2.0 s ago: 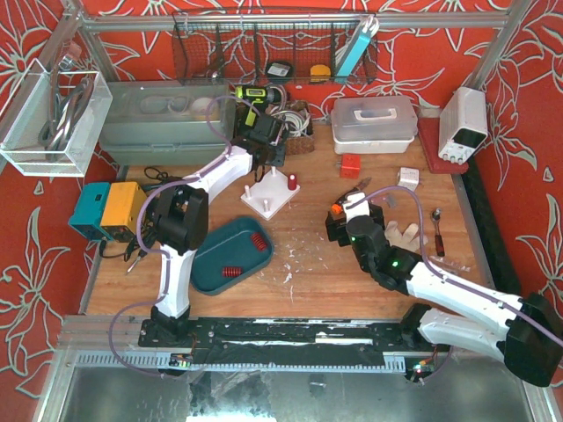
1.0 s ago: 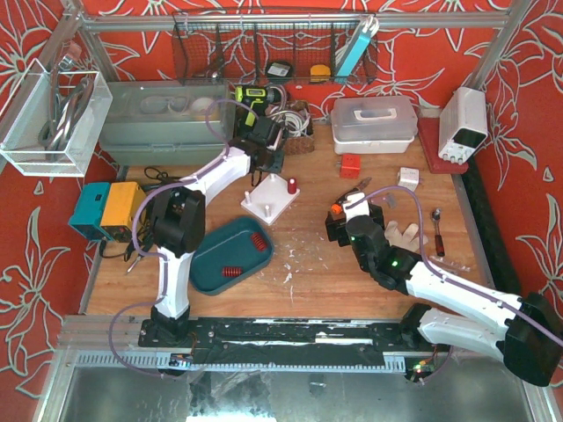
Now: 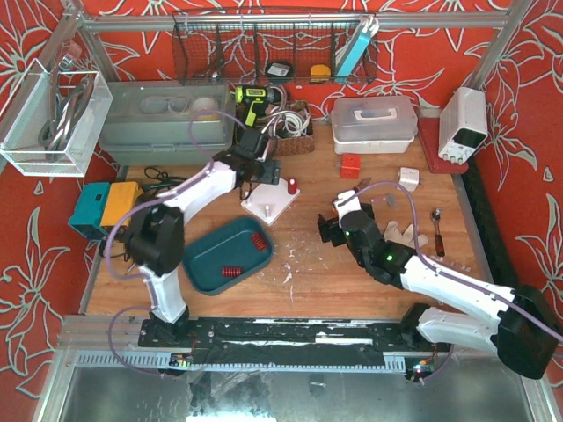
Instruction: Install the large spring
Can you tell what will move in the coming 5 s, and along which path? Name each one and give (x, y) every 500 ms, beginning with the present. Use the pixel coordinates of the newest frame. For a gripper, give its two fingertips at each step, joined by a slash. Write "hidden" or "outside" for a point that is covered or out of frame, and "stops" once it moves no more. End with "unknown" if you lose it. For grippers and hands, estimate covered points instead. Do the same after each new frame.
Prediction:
red coil spring: (258, 241) (258, 241) hidden hidden hidden hidden hidden (242, 215) (239, 212) (239, 211) (237, 199)
robot's left gripper: (250, 168)/(277, 172) (217, 201)/(241, 194) (176, 199)/(200, 179) (157, 198)/(181, 175) (153, 197)/(178, 175) (158, 198)/(182, 179) (185, 193)/(203, 184) (229, 207)/(242, 204) (237, 210)/(246, 207) (241, 210)/(245, 208) (231, 193)/(238, 192)
robot's right gripper: (320, 215)/(352, 204) (281, 227)/(291, 220) (250, 249)/(258, 242) (250, 252)/(259, 243) (250, 253)/(261, 244) (248, 251)/(256, 245) (245, 233)/(253, 226) (246, 230)/(254, 221) (245, 227)/(252, 218) (246, 227)/(253, 218) (263, 228)/(291, 204)

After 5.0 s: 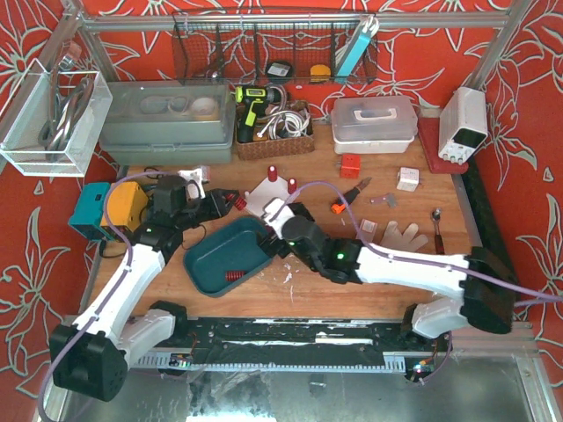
red coil spring: (237, 200) (245, 188) hidden hidden hidden (248, 198) stops
robot's left gripper: (232, 196)/(238, 194) (236, 180)/(245, 179) (239, 185)/(248, 186) (242, 182)/(251, 183) (241, 184)/(253, 186) (227, 176)/(255, 175) (222, 197)/(250, 195) (227, 236)/(241, 232) (219, 262)/(236, 254) (229, 256)/(236, 243) (225, 275)/(230, 262)
robot's right gripper: (257, 231)/(284, 206) (311, 221)/(344, 203) (316, 216)/(350, 201) (316, 216)/(350, 201) (315, 216)/(348, 201) (311, 220)/(343, 205) (315, 219)/(347, 206) (321, 211)/(355, 202) (330, 220)/(365, 208) (338, 220)/(373, 206) (345, 226)/(381, 212)

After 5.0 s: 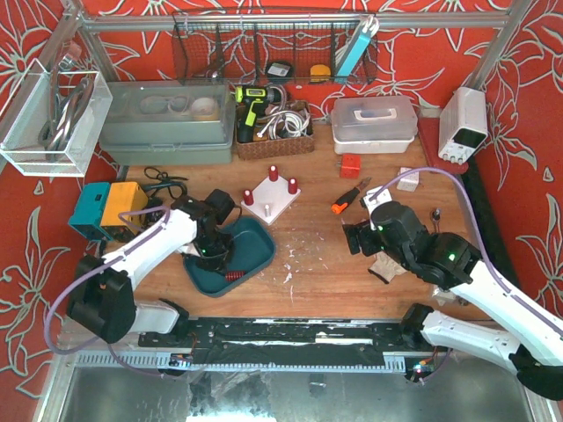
red coil spring: (235, 275) (235, 275) (236, 272) (234, 265) (241, 202) (269, 189) (279, 188) (284, 192) (288, 195) (289, 190) (288, 190)
robot's left gripper: (225, 275)/(230, 262) (227, 279)/(234, 264) (231, 279)/(237, 266) (231, 269)/(235, 260) (237, 203)/(243, 194) (268, 182)/(274, 179) (275, 182)/(280, 181) (267, 185)/(280, 184) (275, 190)/(291, 190) (274, 185)/(291, 183) (282, 187)/(291, 183)
robot's right gripper: (345, 226)/(381, 212) (344, 227)/(379, 212) (342, 227)/(377, 213) (342, 227)/(377, 213) (314, 223)/(344, 206) (276, 205)/(293, 194) (270, 194)/(277, 188) (281, 209)/(287, 200) (282, 206)/(287, 196) (285, 200)/(291, 189) (284, 198)/(290, 188)

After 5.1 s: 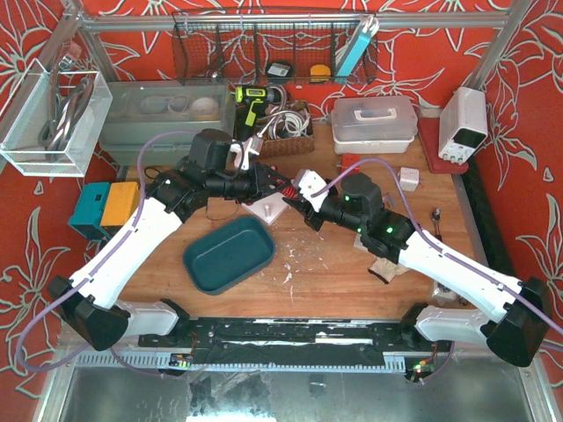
red coil spring: (288, 190) hidden hidden hidden hidden hidden hidden (267, 212) stops
robot's left gripper: (283, 187)/(289, 184) (276, 185)/(283, 182) (258, 201)/(268, 201) (263, 198)/(273, 199) (262, 197)/(271, 199) (262, 201)/(272, 203) (260, 201)/(278, 204) (250, 186)/(283, 189) (207, 180)/(240, 182) (175, 212)/(207, 211) (192, 200)/(223, 204)
robot's right gripper: (284, 198)/(290, 188) (284, 205)/(307, 174) (333, 199)/(369, 180) (346, 208)/(382, 188) (348, 208)/(384, 189) (349, 211)/(385, 191) (348, 210)/(383, 190) (345, 198)/(383, 185) (378, 185)/(412, 185) (397, 208)/(430, 211) (385, 198)/(417, 197)

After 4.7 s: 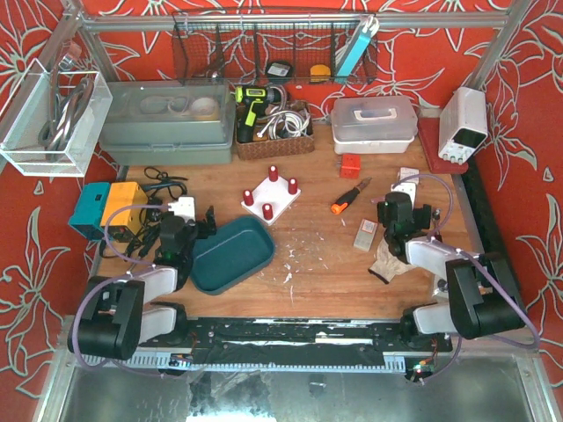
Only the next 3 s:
robot's left gripper: (180, 207)/(211, 207) (192, 201)/(223, 205) (189, 205)/(221, 208) (184, 206)/(216, 206) stops
robot's right gripper: (391, 203)/(424, 206) (386, 200)/(418, 199) (385, 201)/(417, 200) (385, 200)/(417, 199) (385, 200)/(417, 199) (382, 200)/(415, 198) (378, 200)/(410, 197)

